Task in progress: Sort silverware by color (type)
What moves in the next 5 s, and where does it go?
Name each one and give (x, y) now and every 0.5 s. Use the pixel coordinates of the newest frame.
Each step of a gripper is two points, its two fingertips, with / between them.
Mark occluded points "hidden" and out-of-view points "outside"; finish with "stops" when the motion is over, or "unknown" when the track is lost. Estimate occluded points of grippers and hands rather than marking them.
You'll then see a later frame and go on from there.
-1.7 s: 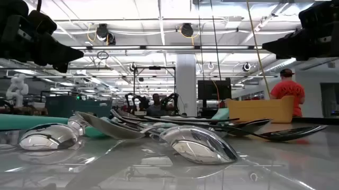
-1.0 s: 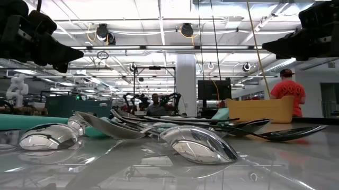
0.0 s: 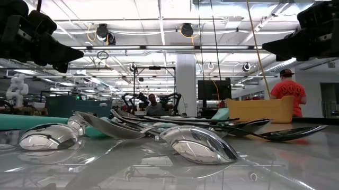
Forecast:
robot's left gripper: (82, 56)/(82, 56) (82, 56)/(82, 56) (83, 55)/(83, 55) (83, 51)/(83, 51) (84, 49)/(83, 49) (84, 18)/(84, 17) (99, 18)/(99, 18) (111, 26)/(111, 26) (137, 29)/(137, 29) (148, 39)/(148, 39) (148, 41)/(148, 41)
robot's right gripper: (262, 62)/(262, 62) (263, 28)/(263, 28) outside (241, 9)/(241, 9) (235, 49)/(235, 49) (233, 81)/(233, 81) (234, 91)/(234, 91) (234, 92)/(234, 92) (235, 103)/(235, 103) (232, 112)/(232, 112) (230, 115)/(227, 113)

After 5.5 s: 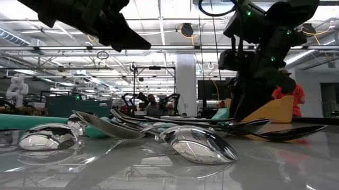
small silver spoon: (229, 124) (229, 124) (231, 123) (232, 111) (214, 82) (211, 62) (200, 32) (202, 24) (204, 17) (204, 14) (206, 15)
robot's left gripper: (151, 47)/(151, 47) (151, 48)/(151, 48) (151, 48)/(151, 48) (151, 48)/(151, 48) (151, 48)/(151, 48) (155, 39)/(155, 39) (160, 35)/(161, 32) (185, 28)/(191, 23) (210, 35)/(221, 29) (208, 26)/(219, 18) (210, 26)/(217, 21)
robot's right gripper: (229, 129)/(225, 126) (230, 137)/(227, 135) (230, 137)/(229, 136) (224, 119)/(224, 119) (217, 91)/(217, 91) (203, 66)/(203, 66) (197, 38)/(197, 38) (197, 22)/(197, 22) (200, 15)/(200, 15) (201, 14)/(201, 14) (200, 12)/(200, 12)

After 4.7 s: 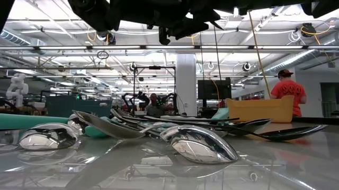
small silver spoon: (204, 13) (207, 16) (205, 38) (203, 52) (203, 51) (202, 51) (201, 49) (200, 47) (200, 47) (200, 47) (214, 38)
robot's left gripper: (208, 27)/(219, 18) (212, 27)/(215, 24) (213, 51)/(213, 51) (203, 87)/(203, 87) (207, 84)/(207, 84) (203, 80)/(203, 80) (203, 77)/(203, 77) (202, 75)/(202, 75) (201, 75)/(202, 75) (200, 76)/(203, 75) (193, 58)/(200, 54)
robot's right gripper: (200, 12)/(200, 12) (200, 12)/(200, 12) (206, 23)/(208, 24) (206, 31)/(210, 33) (205, 38)/(207, 42) (199, 41)/(202, 45) (196, 50)/(199, 51) (194, 48)/(196, 49) (194, 47)/(196, 48) (194, 48)/(194, 48) (208, 35)/(208, 35)

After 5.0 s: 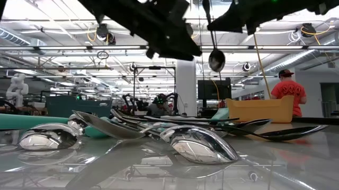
small silver spoon: (214, 38) (226, 34) (236, 40) (245, 47) (249, 62) (253, 84) (257, 97) hidden hidden hidden hidden
robot's left gripper: (193, 58)/(200, 54) (186, 60)/(190, 58) (186, 66)/(190, 63) (188, 63)/(192, 59) (189, 60)/(193, 56) (190, 59)/(193, 55) (190, 60)/(193, 56) (190, 60)/(193, 56) (190, 60)/(193, 57) (189, 62)/(192, 59) (183, 74)/(186, 71)
robot's right gripper: (208, 35)/(208, 35) (220, 24)/(220, 24) (228, 41)/(228, 41) (235, 43)/(235, 43) (237, 61)/(237, 61) (241, 85)/(241, 85) (246, 104)/(246, 104) (249, 113)/(249, 113) (250, 113)/(251, 112) (243, 91)/(246, 91) (240, 72)/(241, 74)

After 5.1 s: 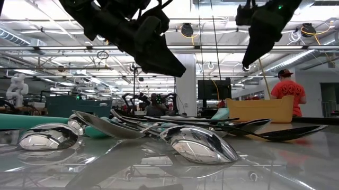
slender silver spoon: (177, 119) (177, 119) (177, 119) (178, 119) (182, 120) (180, 119) (182, 119) (185, 119) stops
large shiny silver spoon: (195, 143) (195, 143) (195, 143) (197, 143) (209, 143) (211, 142) (214, 142) (214, 142) (213, 142) stops
large dull silver spoon: (118, 127) (118, 127) (118, 127) (119, 127) (126, 127) (129, 127) (139, 126) (142, 126) (142, 127) (140, 126) (137, 125)
teal-handled utensil: (102, 130) (102, 130) (102, 130) (102, 129) (102, 127) (101, 124) stops
pale teal utensil: (219, 117) (219, 117) (219, 117) (219, 117) (220, 117) (221, 117) (225, 117) (228, 117) stops
robot's left gripper: (182, 75)/(185, 71) (181, 69)/(181, 64) (166, 75)/(159, 71) (159, 90)/(151, 90) (159, 123)/(151, 128) (160, 124)/(156, 126) (167, 127)/(163, 129) (176, 112)/(174, 113) (178, 116)/(176, 118) (181, 117)/(179, 119) (181, 124)/(180, 128)
robot's right gripper: (240, 71)/(241, 72) (234, 80)/(232, 80) (233, 95)/(228, 94) (225, 86)/(219, 84) stops

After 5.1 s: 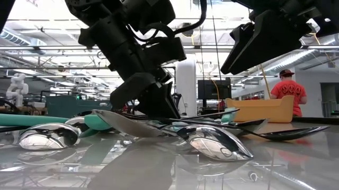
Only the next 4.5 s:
slender silver spoon: (185, 119) (183, 119) (181, 110) (180, 88) (179, 75) (179, 75) (185, 77) (199, 82) (209, 58) (220, 57)
robot's left gripper: (180, 125)/(179, 129) (178, 129)/(178, 129) (178, 112)/(178, 112) (189, 89)/(189, 89) (193, 79)/(193, 79) (193, 78)/(193, 79) (193, 77)/(194, 78) (189, 74)/(190, 75) (171, 49)/(174, 48) (161, 80)/(162, 81)
robot's right gripper: (226, 85)/(220, 84) (226, 85)/(219, 84) (220, 83)/(215, 81) (216, 67)/(213, 64) (224, 77)/(220, 74) (224, 80)/(222, 78) (224, 80)/(222, 79) (237, 85)/(235, 83) (244, 56)/(242, 55) (246, 55)/(245, 54)

